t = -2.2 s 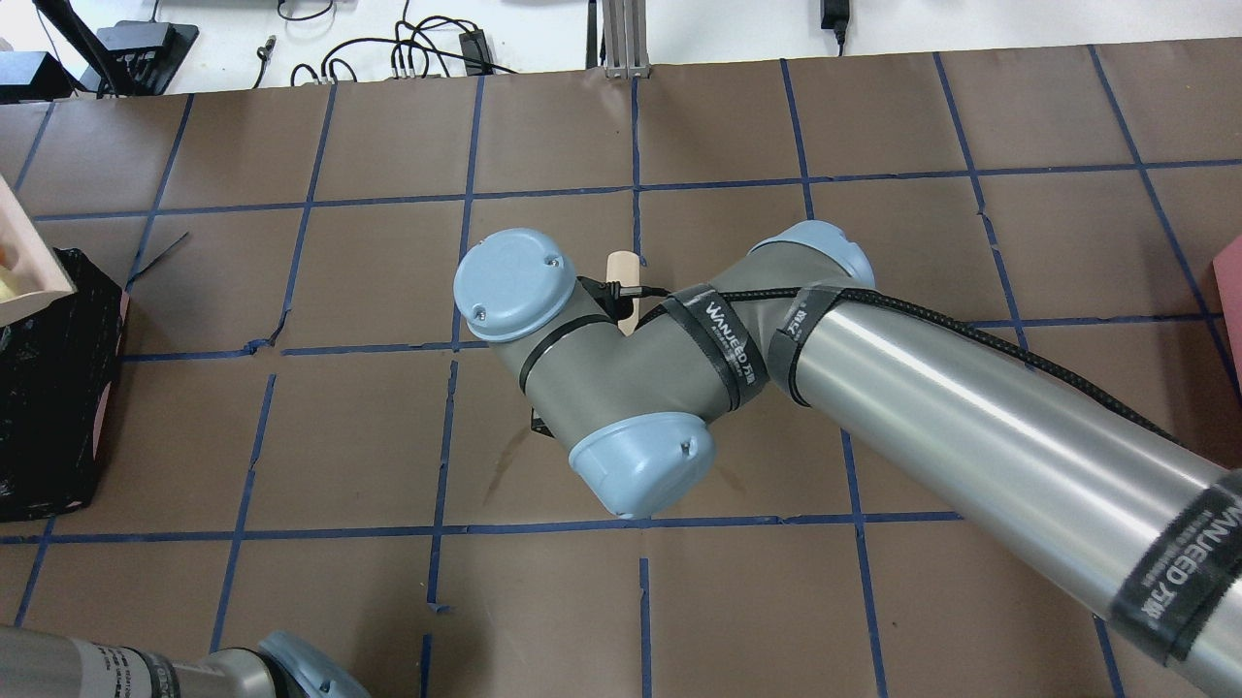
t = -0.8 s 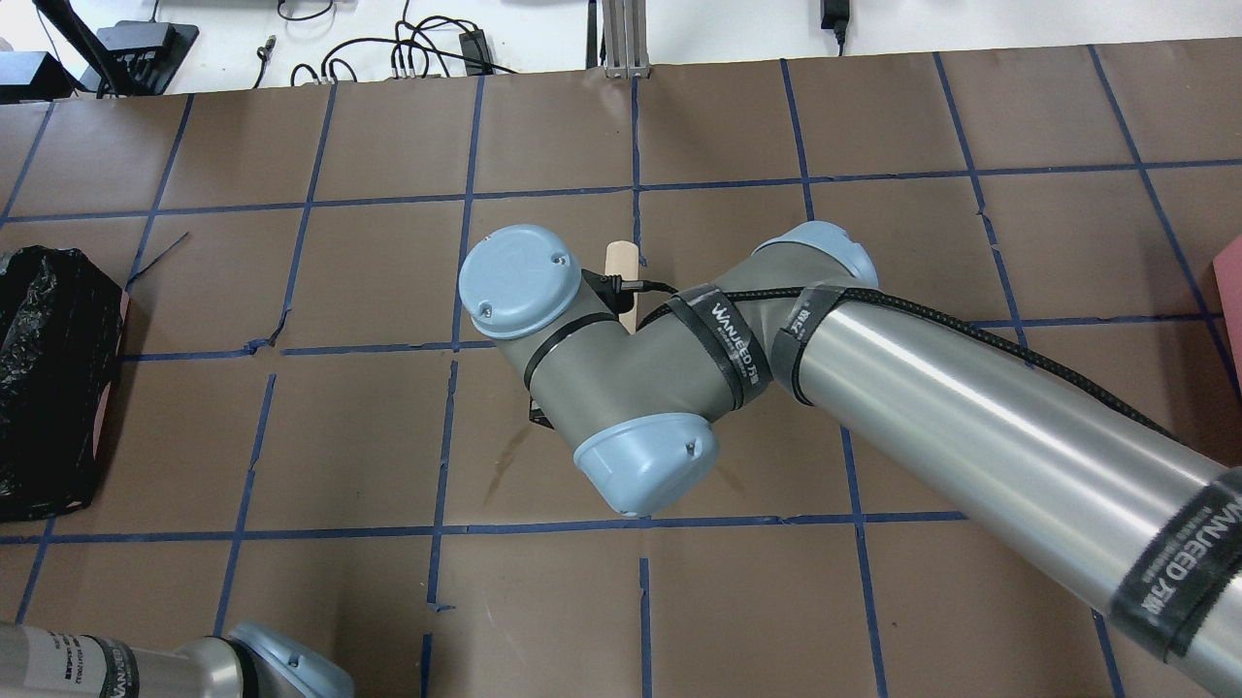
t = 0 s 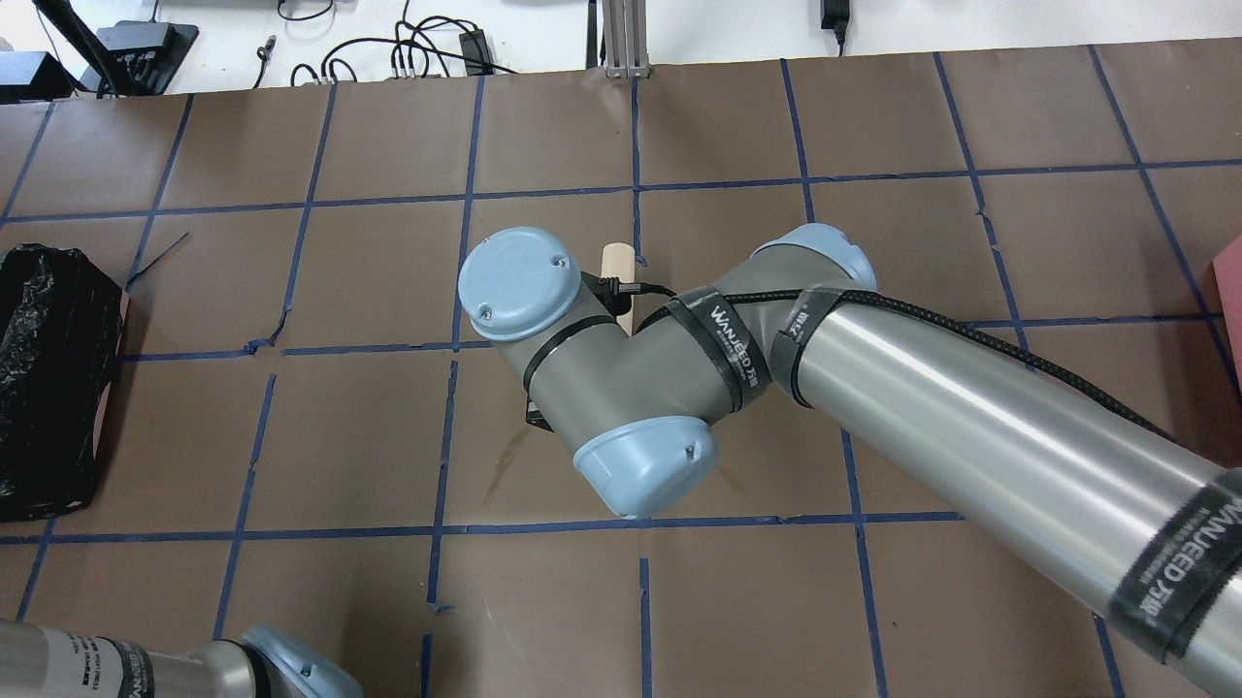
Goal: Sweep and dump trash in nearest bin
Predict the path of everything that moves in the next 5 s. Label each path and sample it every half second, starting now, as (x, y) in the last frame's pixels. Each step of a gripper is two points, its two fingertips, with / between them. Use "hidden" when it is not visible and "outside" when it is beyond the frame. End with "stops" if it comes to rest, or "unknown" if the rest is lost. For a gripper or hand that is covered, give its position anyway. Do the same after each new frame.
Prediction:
cream hand brush: (619, 357) (626, 384) (633, 414) (635, 424) stops
white plastic dustpan: hidden hidden hidden hidden hidden hidden hidden hidden hidden (47, 234) (164, 168)
robot's right gripper: (604, 437)/(627, 436) (614, 460)/(637, 458) (623, 491)/(646, 489) (627, 504)/(649, 502) (627, 508)/(649, 506) (621, 508)/(655, 505) (593, 488)/(671, 484) (585, 408)/(668, 409) (618, 375)/(708, 379) (639, 374)/(732, 378) (693, 348)/(792, 354)

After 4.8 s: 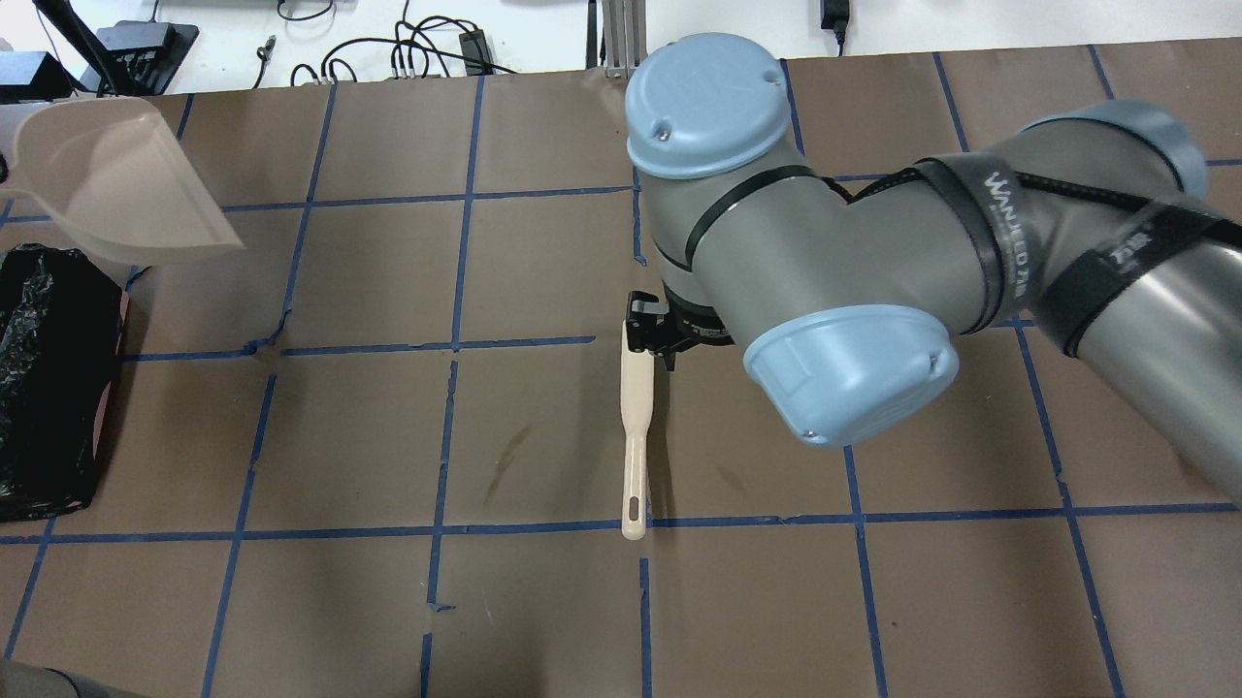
white plastic dustpan: (109, 178) (253, 152) (363, 155) (469, 161) (553, 173) (608, 194) (637, 207) (641, 213) (645, 219) stops
robot's left gripper: outside (102, 189)/(121, 208) (266, 187)/(287, 202) (407, 213)/(430, 224) (526, 253)/(550, 260) (579, 268)/(605, 272) (612, 284)/(637, 289) (619, 291)/(644, 295) stops
robot's right gripper: (673, 363)/(770, 369) (719, 320)/(821, 327) (771, 270)/(874, 277) (800, 247)/(904, 254) (838, 234)/(945, 240) (846, 233)/(955, 239) stops

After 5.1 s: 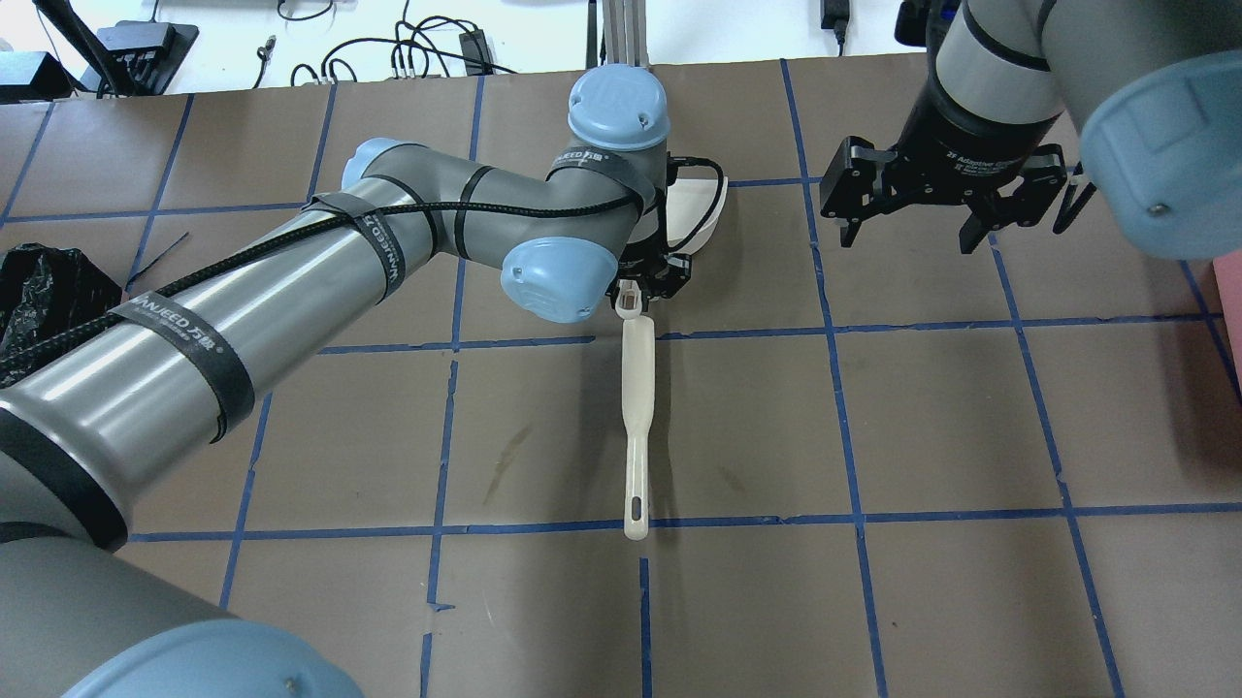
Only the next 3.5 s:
robot's left gripper: (619, 296)/(646, 298) (592, 281)/(659, 285) (495, 245)/(572, 246) (351, 214)/(436, 225) (258, 191)/(354, 201) (320, 239)/(411, 256) stops
robot's right gripper: (849, 236)/(959, 243) (849, 235)/(959, 242) (850, 235)/(960, 241) (851, 242)/(961, 248) (854, 236)/(965, 243) (842, 216)/(953, 224) (831, 197)/(941, 205) (831, 196)/(941, 203)

